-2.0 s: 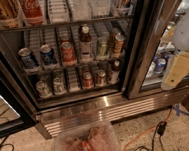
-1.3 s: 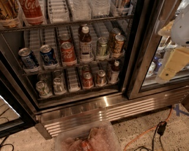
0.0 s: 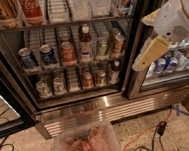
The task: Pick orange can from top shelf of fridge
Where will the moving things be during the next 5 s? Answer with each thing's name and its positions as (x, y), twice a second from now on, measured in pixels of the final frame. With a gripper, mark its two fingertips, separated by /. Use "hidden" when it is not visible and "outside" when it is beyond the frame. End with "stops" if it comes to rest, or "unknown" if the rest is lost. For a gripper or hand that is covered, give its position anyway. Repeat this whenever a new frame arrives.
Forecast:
robot gripper: (135, 68)/(142, 20) (114, 64)/(125, 16) (91, 59)/(105, 9) (86, 58)/(100, 8) (72, 54)/(86, 5) (55, 56)/(69, 7) (39, 60)/(53, 9) (29, 64)/(42, 12) (23, 64)/(36, 13) (9, 65)/(27, 15) (1, 64)/(24, 16)

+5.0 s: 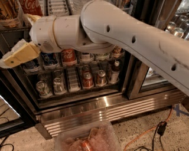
robot gripper: (1, 64)/(24, 16) (0, 64)/(23, 16) (0, 62)/(22, 15) (0, 57)/(18, 10) (0, 55)/(16, 9) (0, 55)/(15, 11) (0, 55)/(14, 14) (0, 45)/(12, 7) (0, 46)/(13, 7) (0, 41)/(12, 5) (0, 36)/(10, 2)

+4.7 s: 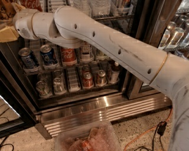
orange LaCroix can: (6, 11) (6, 11) (6, 11) (5, 11) (5, 10) (4, 10) (4, 10) (4, 9) (3, 7) (2, 6) (1, 4)
robot gripper: (0, 38)/(12, 4) (0, 34)/(9, 1) (0, 27)/(7, 0) (0, 18)/(5, 0) (0, 14)/(4, 0) (0, 13)/(4, 0) (0, 13)/(3, 0) (0, 12)/(3, 0) (0, 10)/(2, 0) (0, 9)/(1, 0) (0, 6)/(0, 0)

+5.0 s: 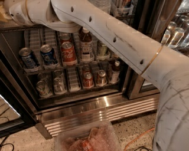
orange LaCroix can: (1, 4) (0, 5) (0, 13) (0, 17) (0, 20) (0, 23) (2, 27) (3, 30) (6, 33) (7, 36) (8, 37)
robot gripper: (0, 6)/(0, 0) (0, 9)/(0, 0) (0, 19)/(0, 0) (0, 23)/(0, 2) (0, 27)/(0, 4) (0, 30)/(0, 7) (0, 34)/(0, 10) (0, 37)/(2, 14) (0, 42)/(4, 18) (0, 45)/(5, 21) (0, 46)/(6, 23)

